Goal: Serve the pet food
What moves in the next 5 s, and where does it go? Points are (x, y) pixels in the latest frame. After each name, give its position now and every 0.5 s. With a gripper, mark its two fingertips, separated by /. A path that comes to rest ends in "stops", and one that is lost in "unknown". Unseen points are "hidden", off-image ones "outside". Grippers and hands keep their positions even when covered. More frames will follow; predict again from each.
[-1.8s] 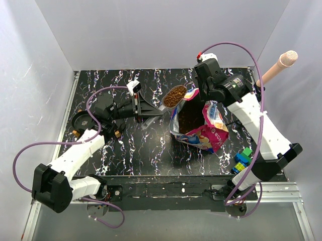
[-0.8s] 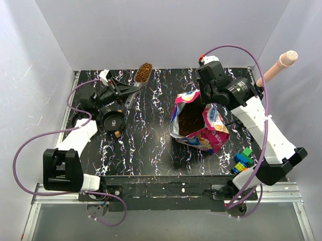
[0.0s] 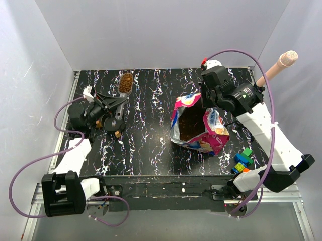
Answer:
clear plastic scoop: (124, 92) (119, 103) (115, 112) (114, 119) (114, 122) (114, 125) (115, 125) (115, 123) (115, 121) (114, 121) (114, 117)
robot's left gripper: (126, 101)/(125, 98) (122, 110)/(121, 108) (120, 119)/(119, 117) (119, 125)/(118, 123) (119, 128)/(118, 126) (120, 130)/(118, 127) (120, 128)/(118, 125) (120, 123)/(119, 119) (120, 120)/(119, 116) (119, 119)/(118, 116) (116, 113)/(115, 110)
robot's right gripper: (205, 100)/(205, 100) (206, 103)/(206, 102) (206, 104)/(206, 104) (206, 105)/(206, 105) (207, 106)/(207, 106) (207, 106)/(208, 106) (208, 106)/(208, 106) (208, 105)/(208, 105) stops

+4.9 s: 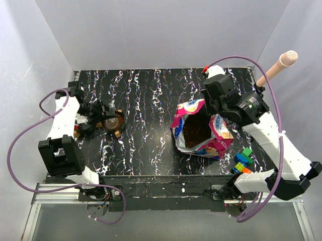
clear plastic scoop: (112, 119) (128, 107) (149, 113) (164, 124) (173, 131) (173, 133) hidden (179, 123) (180, 119) stops
pink and blue pet food bag: (202, 131) (201, 130) (198, 122) (196, 123) (192, 124) (187, 128) (191, 129) (196, 127) (197, 126) stops
robot's left gripper: (117, 116)/(116, 112) (132, 109)/(133, 105) (148, 122)/(151, 118) (174, 126)/(177, 122) (175, 133)/(177, 128) (182, 136)/(184, 132) (185, 130)/(187, 127) (179, 129)/(180, 127) (177, 128)/(178, 126) (180, 126)/(181, 124) (176, 125)/(177, 123)
robot's right gripper: (210, 104)/(210, 104) (209, 102)/(209, 102) (206, 92)/(206, 92) (202, 92)/(202, 92) (195, 97)/(195, 97) (189, 102)/(189, 102) (193, 103)/(193, 103) (201, 98)/(201, 98) (204, 96)/(204, 96) (205, 96)/(205, 96) (208, 95)/(208, 95)

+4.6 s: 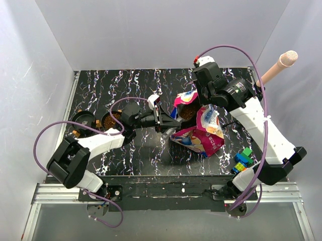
clear plastic scoop: (181, 118) (179, 117) (176, 119) (169, 109) (153, 83) (116, 86) (88, 103) (87, 114) (89, 123) stops
pink and blue pet food bag: (197, 126) (198, 126) (199, 126) (198, 126) (198, 126) (198, 130) (196, 134) (196, 140) stops
robot's left gripper: (180, 126)/(181, 124) (176, 126)/(176, 124) (172, 131)/(172, 129) (168, 126)/(168, 124) (155, 93)/(154, 90) (121, 92)/(120, 89) (96, 108)/(95, 105) (96, 119)/(94, 117) (96, 124)/(93, 122) (96, 125)/(93, 122) (94, 122)/(92, 119)
robot's right gripper: (205, 96)/(205, 96) (208, 95)/(208, 95) (208, 96)/(209, 96) (209, 95)/(209, 95) (209, 97)/(209, 97) (207, 104)/(207, 104) (201, 110)/(201, 110) (202, 115)/(202, 115) stops

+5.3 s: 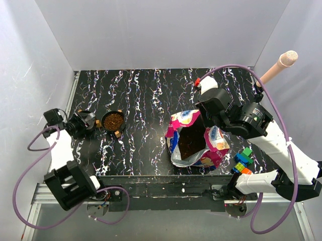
clear plastic scoop: (88, 120) (87, 119) (84, 117) (82, 115) (94, 115) (136, 119) (142, 129) (137, 136) stops
pink and blue pet food bag: (196, 141) (196, 141) (196, 141) (197, 141) (197, 141) (197, 140) (194, 133) (193, 130) (189, 126) stops
robot's left gripper: (93, 119)/(91, 116) (91, 115)/(89, 112) (89, 112)/(86, 109) (83, 105)/(81, 102) (93, 116)/(93, 111) (140, 128)/(143, 126) (143, 138)/(146, 136) (137, 149)/(146, 143) (140, 114)/(152, 109) (159, 122)/(172, 123) (167, 112)/(168, 112)
robot's right gripper: (204, 114)/(204, 114) (204, 114)/(204, 114) (204, 114)/(204, 114) (204, 114)/(204, 114) (206, 115)/(206, 115) (205, 113)/(205, 112) (203, 105)/(203, 105) (199, 100)/(199, 100) (193, 100)/(193, 100) (192, 101)/(192, 101) (193, 110)/(202, 107)

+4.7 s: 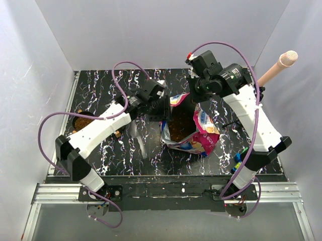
pink and blue pet food bag: (189, 126) (190, 123) (189, 123) (189, 123) (189, 123) (186, 124) (186, 124) (186, 124) (185, 125) (183, 126) (182, 126)
robot's left gripper: (164, 120)/(171, 119) (170, 104)/(170, 104) (167, 103)/(168, 103) (166, 103)/(166, 103) (166, 103)/(166, 102) (155, 108)/(162, 96) (161, 105)/(166, 85) (163, 103)/(165, 92) (158, 95)/(158, 94) (156, 98)/(156, 97) (152, 95)/(152, 94)
robot's right gripper: (191, 101)/(192, 101) (194, 123)/(210, 115) (198, 127)/(212, 116) (201, 135)/(212, 121) (199, 127)/(209, 114) (202, 124)/(202, 124) (199, 124)/(200, 123) (200, 124)/(200, 124) (204, 125)/(204, 125) (204, 133)/(207, 127) (171, 120)/(181, 104)

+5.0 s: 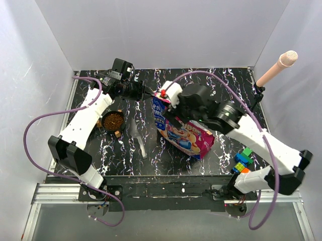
robot's left gripper: (152, 95)/(152, 94) (152, 96)/(152, 95) (152, 96)/(152, 95) (151, 97)/(152, 97) (153, 103)/(154, 94) (170, 111)/(171, 108) (170, 109)/(170, 109) (170, 110)/(171, 109) (164, 114)/(166, 103) (154, 100)/(154, 98) (156, 100)/(156, 99)
robot's right gripper: (169, 119)/(180, 103) (161, 110)/(169, 99) (166, 105)/(166, 105) (172, 116)/(176, 110) (175, 116)/(176, 116) (178, 122)/(183, 113) (183, 119)/(184, 117) (186, 125)/(190, 120) (177, 119)/(181, 113) (174, 114)/(175, 112) (186, 119)/(186, 119)

